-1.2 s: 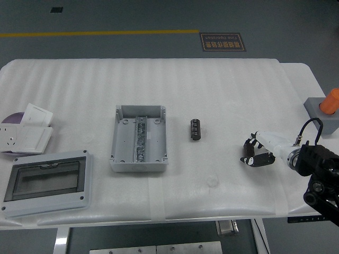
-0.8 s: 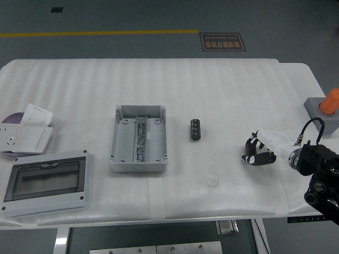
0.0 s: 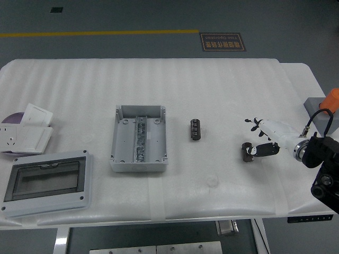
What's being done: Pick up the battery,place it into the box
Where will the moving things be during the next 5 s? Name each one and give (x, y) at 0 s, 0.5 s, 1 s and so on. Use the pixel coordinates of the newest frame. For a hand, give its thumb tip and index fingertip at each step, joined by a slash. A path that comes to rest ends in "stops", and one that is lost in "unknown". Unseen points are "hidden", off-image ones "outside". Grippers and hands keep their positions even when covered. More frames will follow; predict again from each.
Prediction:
dark cylindrical battery: (247, 152) (247, 152) (247, 152) (247, 150) (245, 147) (206, 131) (165, 122) (153, 133) (154, 144) (158, 144) (158, 144)
white and black robot hand: (247, 150)/(246, 121) (242, 163)/(247, 127) (245, 166)/(246, 133) (248, 161)/(245, 137) (248, 156)/(245, 136) (207, 142)/(204, 120) (166, 134)/(164, 111) (155, 143)/(152, 119) (155, 146)/(150, 116) (193, 139)/(195, 108) (198, 137)/(203, 107)

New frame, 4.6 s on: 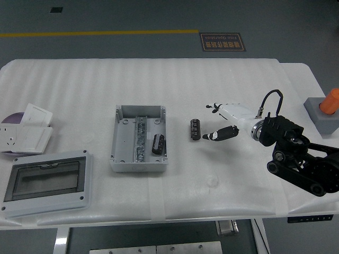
dark cylindrical battery: (195, 130) (195, 130) (195, 130) (195, 130) (195, 128) (168, 122) (152, 129) (152, 133) (155, 131) stops
white and black robot hand: (203, 137)/(207, 106) (197, 137)/(202, 107) (191, 140)/(193, 111) (195, 141)/(195, 117) (196, 138)/(194, 116) (170, 134)/(166, 109) (157, 137)/(152, 107) (169, 129)/(172, 95) (210, 112)/(222, 81) (230, 108)/(247, 79) (237, 106)/(256, 77)

